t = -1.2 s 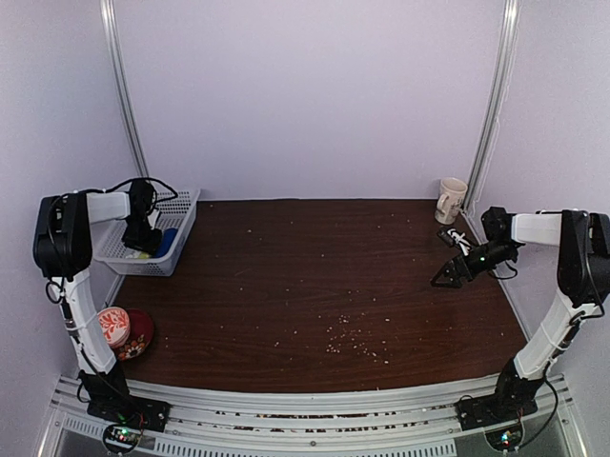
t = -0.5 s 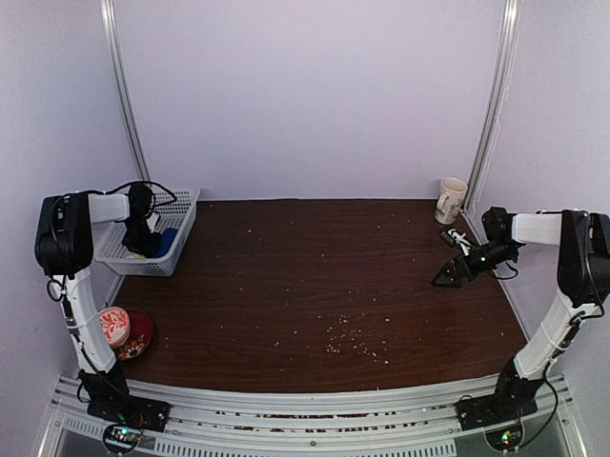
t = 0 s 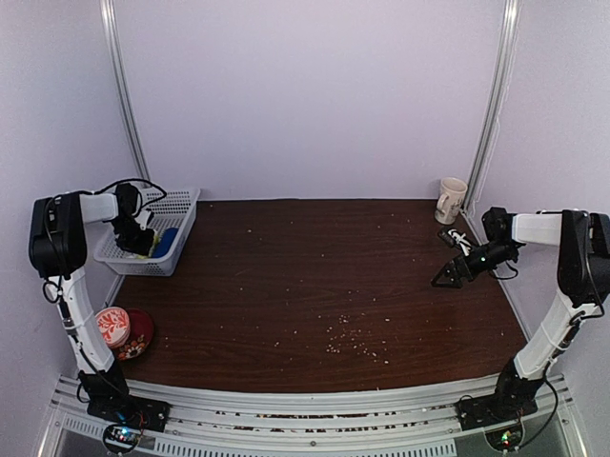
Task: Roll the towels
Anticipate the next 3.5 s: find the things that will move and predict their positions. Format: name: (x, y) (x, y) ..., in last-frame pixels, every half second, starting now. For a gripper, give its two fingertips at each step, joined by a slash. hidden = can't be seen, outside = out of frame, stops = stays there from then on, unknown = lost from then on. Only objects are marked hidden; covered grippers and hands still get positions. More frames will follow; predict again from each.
robot's left gripper: (146, 253)/(148, 253) (148, 253)/(149, 252) (145, 255)/(154, 254) (132, 241)/(149, 239) (139, 236)/(146, 235) (137, 239)/(152, 237) (142, 193)/(174, 195) (143, 221)/(178, 229)
robot's right gripper: (433, 283)/(445, 274) (434, 283)/(446, 274) (433, 284)/(445, 275) (434, 284)/(445, 275) (434, 284)/(445, 275) (434, 284)/(446, 275) (445, 263)/(461, 250) (470, 231)/(499, 218)

